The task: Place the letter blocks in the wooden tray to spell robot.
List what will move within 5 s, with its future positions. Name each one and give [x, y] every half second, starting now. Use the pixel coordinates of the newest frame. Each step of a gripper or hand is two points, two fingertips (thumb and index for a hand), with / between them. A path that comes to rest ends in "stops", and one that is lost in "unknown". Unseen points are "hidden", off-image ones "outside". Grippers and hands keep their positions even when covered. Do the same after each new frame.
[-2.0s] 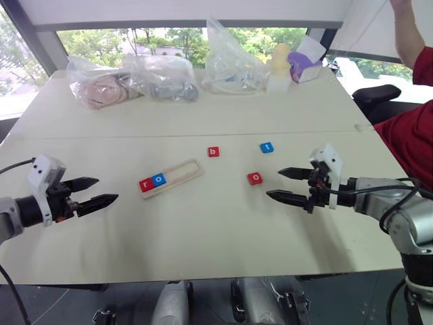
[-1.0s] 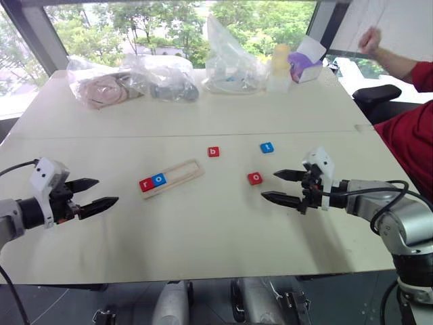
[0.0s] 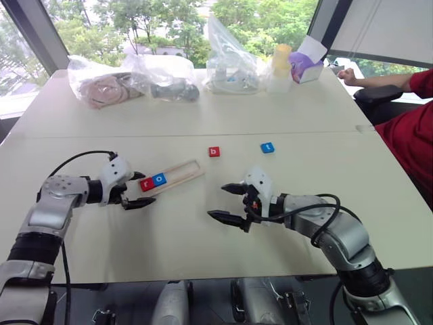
wooden tray: [172, 179] [173, 179] [188, 193] [194, 195] [191, 196] [188, 196] [185, 196] [188, 196] stops
red letter r block: [147, 185] [150, 187] [162, 193] [169, 194] [166, 194] [162, 195] [159, 196] [162, 196] stops
blue letter o block: [159, 179] [162, 181] [177, 191] [183, 193] [180, 193] [176, 194] [173, 194] [177, 194] stops
red letter b block: [214, 152] [214, 152] [213, 152] [212, 152] [209, 153] [205, 153] [201, 154] [210, 154] [286, 181] [275, 192] [277, 192]
red letter o block: hidden hidden [254, 179] [254, 179] hidden hidden hidden hidden [245, 177] [246, 177] [249, 178]
blue letter t block: [267, 148] [267, 148] [266, 148] [266, 148] [262, 147] [257, 147] [253, 146] [258, 146] [256, 146] [258, 146] [260, 147]
left gripper: [145, 176]/[156, 199] [148, 179]/[157, 199] [164, 184]/[164, 208] [170, 184]/[168, 211] [156, 178]/[162, 204] [136, 168]/[153, 190] [124, 161]/[149, 180] [147, 162]/[168, 184] [194, 167]/[206, 198] [191, 171]/[201, 200] [173, 178]/[178, 210]
right gripper: [221, 188]/[207, 213] [226, 183]/[211, 208] [255, 172]/[237, 189] [259, 171]/[240, 188] [244, 165]/[226, 180] [223, 155]/[207, 169] [205, 149]/[193, 159] [214, 151]/[206, 158] [289, 177]/[279, 188] [280, 185]/[263, 200] [280, 167]/[265, 195]
hand on the left: [343, 70]/[338, 74] [342, 72]/[337, 75] [340, 71]/[335, 74] [338, 67]/[333, 72] [342, 48]/[336, 55] [348, 27]/[339, 35] [365, 6]/[355, 12] [389, 71]/[382, 77] [430, 104]/[427, 131] [430, 106]/[426, 133] [432, 107]/[430, 133]

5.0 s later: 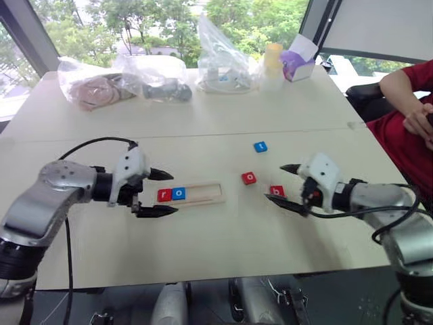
red letter b block: [277, 192] [275, 192] [260, 184] [219, 174] [194, 191] [187, 191] stops
red letter o block: [249, 178] [248, 178] [244, 177] [245, 177] hidden hidden hidden [249, 178] [246, 178] [251, 177] [264, 186]
left gripper: [173, 178]/[178, 210] [177, 173]/[182, 204] [160, 171]/[166, 200] [129, 177]/[139, 202] [137, 188]/[149, 215] [137, 188]/[150, 214] [138, 186]/[151, 213] [156, 172]/[168, 200] [179, 168]/[191, 196] [189, 171]/[200, 199] [202, 170]/[211, 198]
right gripper: [280, 167]/[265, 195] [283, 180]/[280, 209] [264, 175]/[261, 195] [219, 167]/[218, 182] [192, 183]/[194, 197] [186, 183]/[187, 197] [183, 177]/[183, 203] [225, 139]/[212, 161] [244, 164]/[229, 176] [254, 172]/[246, 181] [267, 180]/[258, 191]
hand on the right: [432, 137]/[426, 142] [432, 135]/[424, 139] [430, 129]/[419, 135] [432, 131]/[421, 137] [431, 129]/[419, 136] [432, 131]/[420, 137] [431, 129]/[419, 137] [432, 135]/[424, 141] [432, 131]/[421, 139] stops

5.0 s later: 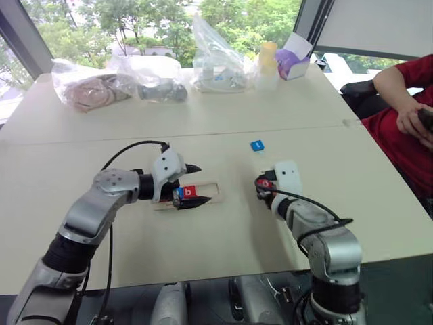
red letter o block: [264, 186] [272, 191] [273, 191] [272, 192] [252, 188] [205, 179] [202, 185] [200, 189] stops
left gripper: [202, 170]/[211, 198] [204, 171]/[211, 200] [192, 177]/[198, 208] [181, 183]/[187, 217] [159, 185]/[166, 216] [140, 177]/[152, 204] [143, 180]/[156, 206] [144, 180]/[158, 207] [145, 179]/[159, 205] [147, 179]/[161, 204] [173, 156]/[189, 181]
right gripper: [267, 180]/[258, 191] [276, 183]/[256, 192] [272, 181]/[265, 200] [268, 176]/[270, 202] [251, 180]/[253, 195] [204, 172]/[204, 187] [201, 178]/[202, 193] [198, 181]/[198, 198] [197, 173]/[198, 200] [197, 183]/[197, 211] [247, 118]/[227, 137]
hand on the right: [432, 131]/[421, 138] [432, 131]/[421, 138] [432, 132]/[422, 139] [432, 131]/[421, 137] [425, 126]/[415, 133] [431, 129]/[420, 137] stops

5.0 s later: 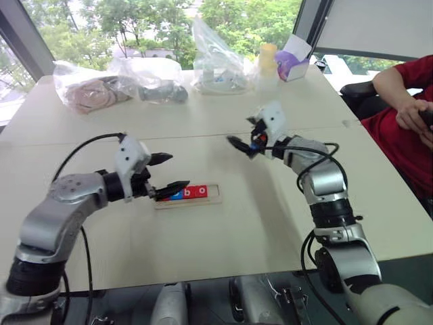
blue letter t block: [256, 146] [252, 146] [252, 145] [267, 170] [267, 188] [266, 189] [266, 189] [262, 189] [240, 190] [219, 191] [213, 190]
left gripper: [173, 156]/[189, 181] [196, 161]/[210, 187] [194, 164]/[208, 189] [200, 159]/[214, 186] [208, 173]/[218, 203] [201, 178]/[209, 210] [191, 191]/[196, 226] [183, 185]/[188, 217] [169, 182]/[176, 212] [154, 179]/[165, 207] [152, 176]/[163, 204]
right gripper: [247, 118]/[227, 137] [256, 139]/[246, 150] [255, 140]/[246, 149] [270, 165]/[260, 174] [271, 181]/[258, 192] [282, 150]/[265, 160] [275, 178]/[267, 203] [262, 179]/[255, 201] [240, 181]/[236, 200] [219, 183]/[216, 199] [212, 183]/[210, 198]
hand on the left: [430, 105]/[426, 129] [427, 103]/[419, 125] [427, 103]/[419, 125] [429, 104]/[423, 125] [430, 104]/[426, 127] [430, 105]/[426, 128] [430, 107]/[425, 132] [428, 109]/[422, 134] [425, 106]/[423, 133] [422, 104]/[424, 133] [420, 104]/[423, 133]

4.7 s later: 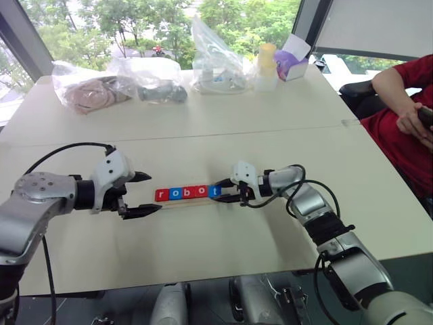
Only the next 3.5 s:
right gripper: [214, 183]/[212, 198] [211, 182]/[209, 197] [209, 177]/[206, 197] [207, 175]/[204, 203] [205, 182]/[203, 211] [204, 178]/[200, 207] [204, 178]/[201, 206] [205, 182]/[202, 210]
hand on the left: [421, 104]/[424, 133] [420, 104]/[423, 133] [420, 105]/[422, 133] [424, 107]/[423, 133] [428, 108]/[422, 133] stops

